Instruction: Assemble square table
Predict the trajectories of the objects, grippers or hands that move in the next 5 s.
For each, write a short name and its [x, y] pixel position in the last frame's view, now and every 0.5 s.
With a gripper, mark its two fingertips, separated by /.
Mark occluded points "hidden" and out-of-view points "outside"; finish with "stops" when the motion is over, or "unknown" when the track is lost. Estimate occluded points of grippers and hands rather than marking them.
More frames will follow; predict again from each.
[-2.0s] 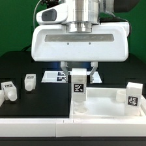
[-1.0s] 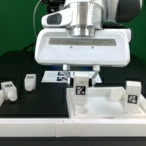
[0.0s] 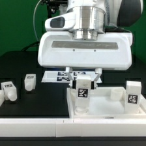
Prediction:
white table leg with tags: [83, 93] [83, 96] [83, 96] [83, 96] [80, 95] [79, 95] [85, 97] stops
white table leg with tags: [133, 98] [132, 98] [132, 98] [132, 98] [132, 98] [131, 99] [134, 97] [134, 97] [134, 97] [135, 98] [137, 99]
white square tabletop: [104, 106] [105, 106] [105, 106] [105, 106] [105, 106] [104, 106] [104, 105] [105, 106] [105, 106] [106, 106] [108, 107]
gripper: [76, 89]/[89, 89] [76, 92]/[89, 92] [69, 92]/[97, 93] [68, 88]/[99, 88] [62, 89]/[86, 89] [69, 89]/[80, 91] [77, 90]/[80, 94] [78, 88]/[80, 95] [73, 90]/[95, 96] [73, 91]/[103, 91] [75, 91]/[92, 93]

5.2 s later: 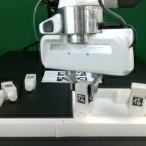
gripper: [78, 91]/[89, 93] [82, 90]/[85, 94] [83, 90]/[88, 95] [75, 91]/[99, 95] [74, 92]/[104, 93] [82, 91]/[93, 94] [89, 91]/[92, 95] [85, 92]/[96, 96] [76, 91]/[101, 95] [75, 91]/[105, 92] [82, 91]/[94, 93]

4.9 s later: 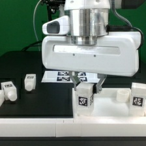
gripper: [81, 91]/[94, 93] [89, 91]/[95, 95] [97, 92]/[95, 96] [86, 91]/[93, 99] [79, 91]/[97, 97] [76, 93]/[101, 95] [82, 93]/[92, 95] [90, 92]/[93, 96] [92, 93]/[88, 97] [95, 81]/[88, 89] [101, 69]/[95, 76]

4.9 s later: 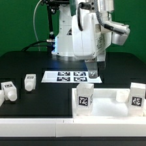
white table leg with tags: [85, 100] [85, 100] [85, 100] [85, 100] [85, 100] [85, 100] [84, 99] [83, 97] [88, 99] [105, 95] [114, 87]
white table leg with tags: [137, 100] [137, 100] [137, 100] [137, 100] [137, 100] [137, 100] [136, 100] [133, 93] [127, 90] [118, 79] [104, 73]
white square tabletop: [108, 107] [108, 107] [108, 107] [108, 107] [108, 107] [108, 107] [108, 107] [103, 103] [95, 102] [90, 99] [89, 96]
gripper: [100, 69]/[95, 76] [107, 68]/[105, 75] [109, 68]/[109, 76] [98, 76]/[98, 84] [100, 87]/[100, 95] [103, 92]/[104, 99] [104, 95]/[104, 96] [92, 90]/[93, 90] [81, 90]/[82, 91] [62, 91]/[64, 91] [59, 92]/[61, 92]

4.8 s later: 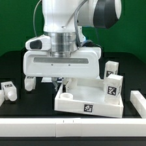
white table leg with tags: [113, 90] [115, 83] [111, 79] [111, 76] hidden hidden hidden hidden hidden [123, 84] [123, 84]
white table leg with tags: [111, 74] [95, 71] hidden hidden [73, 77] [76, 79] [82, 80] [82, 82] [81, 83] stops
white square tabletop: [89, 97] [88, 94] [83, 94] [89, 93] [97, 95] [102, 99] [109, 103] [108, 105] [108, 107] stops
gripper: [61, 92]/[63, 92] [56, 94]/[58, 94] [73, 100]/[74, 100] [74, 99]/[75, 99] [97, 105]/[97, 105] [103, 109]/[102, 108] [111, 113]/[111, 112] [109, 117]/[108, 112] [109, 112]/[106, 101] [109, 98]/[109, 90] [65, 76]/[72, 70]

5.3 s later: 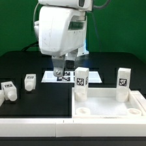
white table leg with tags: [30, 82] [30, 82] [30, 82] [30, 82] [30, 82] [30, 82] [30, 82] [31, 81] [37, 77] [39, 74] [49, 77]
gripper: [60, 75]/[68, 69] [20, 70]/[38, 65] [18, 72]/[36, 67] [5, 72]/[28, 66] [10, 78]/[32, 74] [10, 80]/[33, 77] [18, 82]/[39, 80] [21, 82]/[36, 81] [34, 75]/[41, 72] [38, 74]/[42, 71] [52, 78]/[50, 74]

